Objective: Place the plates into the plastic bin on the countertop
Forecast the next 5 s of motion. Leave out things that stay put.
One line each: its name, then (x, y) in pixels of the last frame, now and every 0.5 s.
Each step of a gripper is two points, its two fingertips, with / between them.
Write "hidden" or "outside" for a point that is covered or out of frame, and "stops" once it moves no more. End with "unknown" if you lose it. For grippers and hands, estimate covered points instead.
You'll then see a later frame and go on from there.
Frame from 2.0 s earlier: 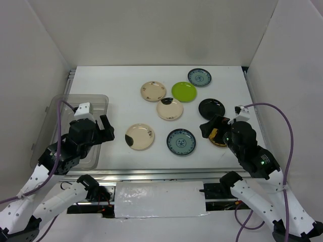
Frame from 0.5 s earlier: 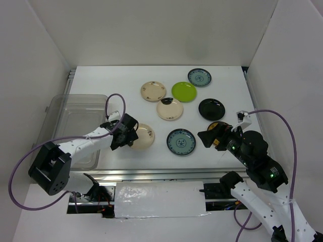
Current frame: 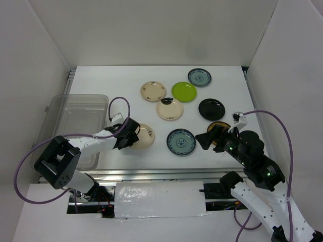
cream plate with black patch: (140, 137) (145, 135) (123, 110) (90, 118) (87, 123) (88, 127) stops
blue patterned plate: (181, 142) (181, 142) (181, 142) (181, 142) (181, 142) (181, 142) (181, 142) (181, 142) (162, 135) (92, 112) (85, 119)
robot's left gripper: (124, 144)/(135, 138) (131, 139)/(133, 138) (118, 117)/(119, 116) (70, 123)/(70, 121) (78, 130)/(79, 126) (80, 114)/(92, 100) (156, 133)/(170, 132) (167, 136)/(175, 136) (161, 135)/(161, 135) (80, 111)/(80, 111) (76, 127)/(76, 127)
robot's right gripper: (196, 134)/(210, 135) (195, 135)/(209, 136) (194, 135)/(208, 136) (194, 134)/(208, 135) (193, 133)/(206, 134) (192, 133)/(206, 134) (198, 129)/(212, 131) (201, 131)/(214, 132) (201, 131)/(214, 132) (197, 130)/(211, 132) (195, 131)/(209, 132)

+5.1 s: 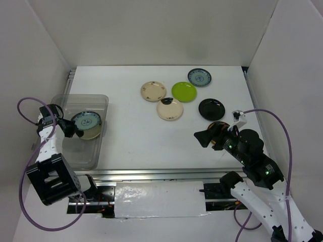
cream plate with black patch: (170, 109) (170, 109) (170, 109) (170, 109) (171, 109) (140, 101) (108, 104) (92, 123) (88, 128) stops
robot's left gripper: (76, 129)/(76, 129) (78, 130)/(87, 115) (140, 117)/(156, 112) (151, 115)/(163, 109) (159, 111)/(159, 111) (138, 107)/(138, 106) (67, 128)/(67, 128) (74, 137)/(80, 125) (89, 118)/(103, 106) (171, 134)/(185, 133) (201, 129)/(213, 127)
robot's right gripper: (195, 132)/(208, 133) (194, 132)/(207, 133) (195, 129)/(209, 132) (196, 131)/(210, 133) (195, 133)/(208, 135) (195, 133)/(208, 135) (191, 133)/(205, 135) (190, 133)/(203, 135) (194, 128)/(208, 131) (213, 119)/(227, 128) (216, 122)/(229, 130)

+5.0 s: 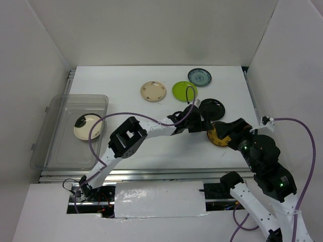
yellow plate with brown rim: (221, 134) (221, 134) (201, 139) (85, 108) (85, 129) (87, 127) stops
black plate: (212, 109) (212, 109) (212, 109) (212, 109) (212, 109) (212, 109) (212, 109) (212, 109) (211, 108) (211, 107) (207, 104)
robot's left gripper: (199, 130)/(212, 128) (206, 131)/(210, 130) (190, 136)/(190, 136) (74, 114)/(74, 114) (77, 134)/(77, 134) (73, 135)/(83, 120) (113, 125)/(128, 119) (124, 137)/(140, 134) (121, 138)/(137, 134) (119, 137)/(135, 134) (123, 129)/(139, 126)
robot's right gripper: (216, 122)/(229, 130) (213, 124)/(226, 132) (212, 125)/(225, 132) (196, 127)/(209, 134) (190, 126)/(203, 132) (189, 126)/(202, 132) (211, 117)/(219, 131) (215, 111)/(218, 121) (215, 115)/(217, 120) (217, 117)/(217, 117) (217, 113)/(217, 113)

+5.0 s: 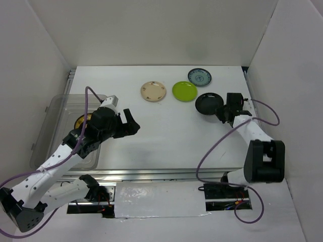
black plate: (209, 104) (176, 113) (134, 112) (86, 108) (87, 124) stops
lime green plate: (185, 91) (185, 91) (185, 91) (185, 91) (185, 91) (185, 91) (185, 91) (184, 91) (173, 90) (158, 106) (160, 111)
robot's left gripper: (123, 129)/(139, 126) (145, 113)/(159, 111) (156, 113)/(156, 113) (78, 115)/(78, 115) (77, 129)/(80, 122) (74, 130)/(86, 115) (100, 127)/(116, 120) (98, 124)/(115, 118) (108, 108)/(124, 103) (132, 100)/(144, 97) (129, 100)/(143, 96)
robot's right gripper: (217, 113)/(217, 113) (189, 118)/(189, 118) (181, 121)/(183, 122) (183, 121)/(193, 128) (184, 123)/(194, 129) (187, 114)/(197, 123) (190, 93)/(196, 105) (193, 98)/(193, 98) (191, 95)/(191, 95) (172, 108)/(172, 108) (175, 112)/(175, 112)

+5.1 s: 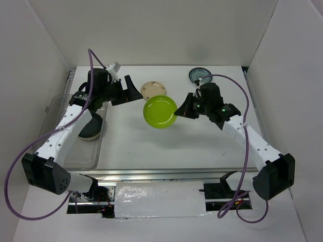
lime green plate: (160, 112) (153, 108) (138, 105) (86, 118) (87, 120) (88, 124) stops
beige floral plate: (153, 91) (153, 91) (153, 91) (153, 91) (153, 91) (153, 91) (154, 93) (156, 98) (143, 110) (141, 113) (111, 105)
robot's left gripper: (129, 100)/(143, 96) (137, 103)/(140, 102) (127, 104)/(128, 103) (75, 126)/(76, 125) (71, 134)/(78, 117) (91, 126)/(106, 117) (90, 134)/(106, 127) (92, 134)/(108, 128) (119, 121)/(131, 118) (127, 114)/(128, 114) (95, 111)/(95, 111)
robot's right gripper: (176, 112)/(176, 112) (169, 109)/(169, 109) (163, 99)/(173, 105) (173, 108)/(183, 115) (171, 102)/(182, 108) (166, 93)/(174, 103) (162, 87)/(167, 94) (163, 98)/(163, 98) (159, 110)/(159, 110) (157, 113)/(157, 113) (167, 107)/(177, 113)

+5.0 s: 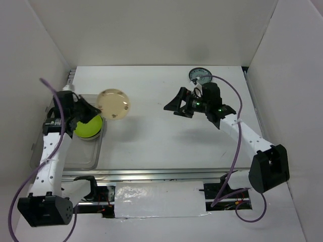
beige floral plate: (113, 104) (86, 120) (86, 123) stops
blue patterned plate: (200, 77) (200, 77) (200, 77) (200, 77) (199, 77) (193, 80) (166, 89) (143, 105) (90, 108) (85, 122) (87, 124)
robot's left gripper: (100, 111)/(100, 111) (78, 128)/(78, 128) (75, 134)/(83, 117) (103, 129)/(118, 125) (107, 131)/(122, 128) (106, 130)/(121, 126) (127, 105)/(140, 101) (135, 107)/(138, 106) (88, 110)/(88, 110) (78, 130)/(80, 126) (72, 125)/(86, 113)
robot's right gripper: (165, 107)/(174, 112) (180, 115)/(190, 121) (186, 108)/(196, 115) (204, 87)/(208, 100) (205, 77)/(206, 86) (206, 88)/(206, 88) (171, 102)/(171, 102) (163, 108)/(163, 108) (172, 117)/(185, 123) (175, 124)/(189, 128) (179, 127)/(194, 129)

